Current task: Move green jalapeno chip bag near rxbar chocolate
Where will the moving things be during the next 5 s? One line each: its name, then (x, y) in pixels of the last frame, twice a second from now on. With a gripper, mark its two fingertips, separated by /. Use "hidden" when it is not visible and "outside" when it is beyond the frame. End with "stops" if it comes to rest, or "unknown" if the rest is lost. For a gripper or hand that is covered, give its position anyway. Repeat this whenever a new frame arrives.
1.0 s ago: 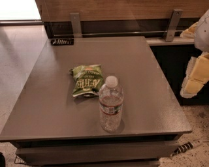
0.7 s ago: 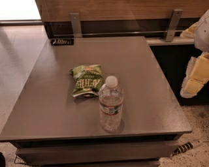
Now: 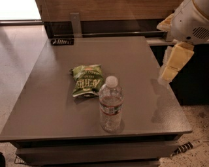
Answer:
green chip bag: (87, 81) (87, 81) (87, 81) (87, 81) (87, 81) (87, 81) (87, 81) (86, 81) (83, 79) stops
robot gripper with yellow fingers: (163, 82)/(158, 27) (142, 83)/(140, 31) (121, 85)/(122, 36) (109, 85)/(114, 39) (96, 85)/(106, 42) (90, 86)/(103, 47) (86, 94)/(99, 58) (80, 97)/(93, 63) (75, 96)/(89, 65) (74, 89)/(82, 69) (75, 86)/(81, 69)

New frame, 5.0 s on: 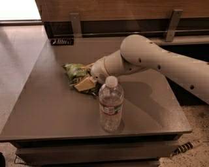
green chip bag: (83, 78) (88, 69) (92, 53) (96, 35) (96, 25) (95, 21) (94, 22) (92, 22) (92, 22) (90, 25) (88, 28)
robot gripper with yellow fingers: (75, 86)/(81, 69) (81, 77)/(87, 60) (86, 62)/(92, 45) (90, 44)/(95, 26) (91, 34)/(95, 17) (90, 30)/(93, 14) (89, 29)/(93, 15) (88, 29)/(92, 16) (87, 29)/(91, 16) (85, 30)/(90, 18) (83, 33)/(88, 21)

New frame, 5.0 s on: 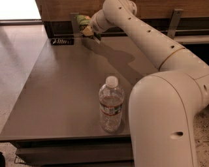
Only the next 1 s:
robot gripper with yellow fingers: (83, 33)/(88, 21) (83, 34)/(88, 23) (81, 37)/(86, 24)

